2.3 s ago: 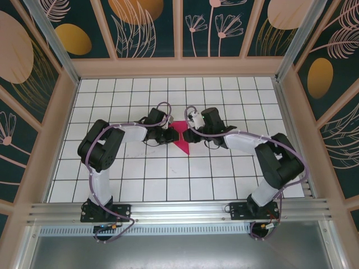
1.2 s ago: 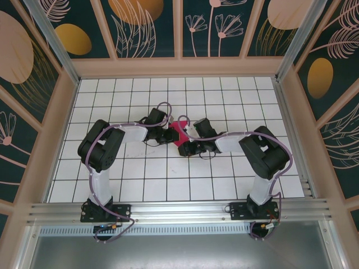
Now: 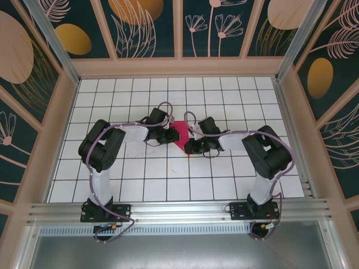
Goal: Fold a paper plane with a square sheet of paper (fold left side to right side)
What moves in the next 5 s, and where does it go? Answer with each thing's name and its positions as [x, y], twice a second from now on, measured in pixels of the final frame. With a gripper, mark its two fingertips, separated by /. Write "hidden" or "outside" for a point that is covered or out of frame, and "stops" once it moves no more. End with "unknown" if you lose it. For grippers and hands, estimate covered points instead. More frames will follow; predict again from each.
robot's left gripper: [179, 138]/[180, 137] [177, 135]/[180, 134] [181, 143]/[183, 143] [182, 146]/[183, 146] [180, 143]/[182, 142] [173, 135]/[174, 134] [162, 128]/[168, 126] [167, 135]/[175, 132] [172, 134]/[179, 131] [175, 132]/[178, 131] [176, 129]/[179, 128]
robot's right gripper: [184, 151]/[185, 151] [185, 151]/[185, 151] [185, 151]/[185, 151] [185, 151]/[185, 151] [185, 151]/[185, 151] [185, 151]/[185, 151] [185, 149]/[187, 148] [185, 139]/[190, 137] [189, 139]/[195, 136] [182, 145]/[191, 139] [181, 147]/[188, 140]

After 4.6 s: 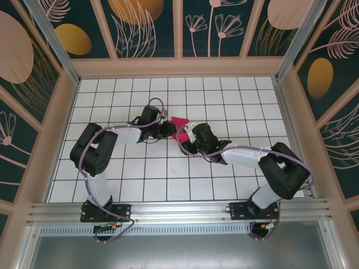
robot's left gripper: [176, 130]/[178, 129] [177, 129]/[179, 128] [176, 129]/[179, 127] [171, 125]/[180, 122] [171, 130]/[176, 128] [177, 134]/[182, 132] [179, 133]/[184, 131] stops
robot's right gripper: [181, 145]/[189, 139] [181, 146]/[188, 139] [183, 145]/[187, 141] [184, 144]/[186, 142] [186, 145]/[188, 144] [186, 145]/[188, 144] [187, 146]/[188, 145] [187, 146]/[188, 145] [186, 145]/[190, 143] [188, 137]/[191, 137] [186, 139]/[187, 139]

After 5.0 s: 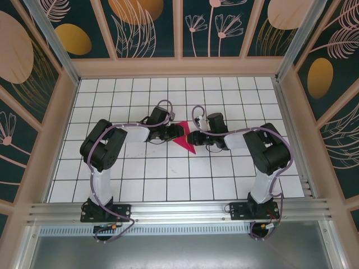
robot's right gripper: [186, 139]/[187, 139] [189, 138]/[189, 138] [189, 139]/[190, 139] [190, 139]/[190, 139] [190, 139]/[190, 139] [190, 139]/[190, 139] [190, 139]/[190, 139] [190, 139]/[190, 139] [191, 134]/[194, 133] [185, 143]/[188, 143] [186, 145]/[189, 145]

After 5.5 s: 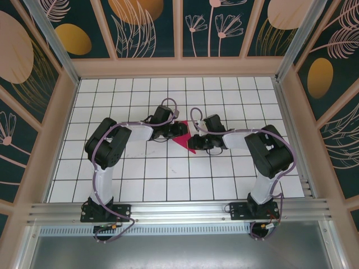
robot's left gripper: [184, 131]/[188, 130] [184, 131]/[189, 130] [185, 132]/[190, 131] [185, 132]/[190, 131] [185, 132]/[190, 131] [185, 132]/[190, 131] [185, 132]/[190, 131] [185, 132]/[190, 131] [185, 132]/[190, 130] [184, 131]/[189, 129] [180, 125]/[185, 123]
robot's right gripper: [187, 146]/[190, 146] [189, 149]/[191, 148] [191, 152]/[193, 152] [195, 158]/[197, 157] [188, 150]/[190, 149] [186, 151]/[189, 151] [188, 152]/[190, 151] [189, 151]/[192, 151] [190, 151]/[192, 151] stops

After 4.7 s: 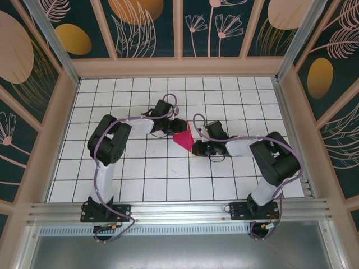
robot's left gripper: [182, 128]/[187, 127] [177, 121]/[182, 120] [160, 109]/[166, 107] [183, 135]/[188, 134] [190, 140]/[194, 139] [190, 139]/[194, 138] [190, 138]/[194, 137] [186, 131]/[191, 130] [177, 119]/[182, 118] [160, 105]/[168, 103] [176, 130]/[182, 128]
robot's right gripper: [192, 152]/[192, 152] [192, 152]/[192, 152] [192, 152]/[192, 152] [192, 153]/[192, 152] [192, 153]/[192, 152] [192, 153]/[192, 153] [192, 153]/[192, 153] [192, 152]/[192, 152] [192, 152]/[192, 152] [192, 150]/[196, 150] [205, 138]/[213, 138]

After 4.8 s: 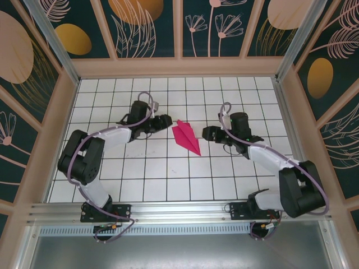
pink folded paper: [186, 137] [187, 137] [189, 130] [192, 118] [195, 107] [196, 106] [196, 107] [196, 109] [201, 124] [199, 133] [197, 134]
robot's left gripper: [167, 123]/[173, 120] [181, 129]/[187, 127] [188, 127]/[190, 126] [192, 102]/[193, 102] [194, 95]/[194, 95] [195, 99]/[195, 99] [191, 104]/[195, 102] [155, 99]/[168, 97] [125, 108]/[142, 103] [129, 110]/[145, 105] [163, 124]/[175, 120]
robot's right gripper: [202, 133]/[209, 133] [208, 141]/[216, 141] [211, 139]/[220, 141] [216, 134]/[221, 136] [205, 129]/[207, 125] [198, 124]/[199, 122] [199, 126]/[199, 126] [199, 124]/[200, 124] [206, 135]/[207, 135] [195, 149]/[203, 142] [203, 136]/[221, 134]

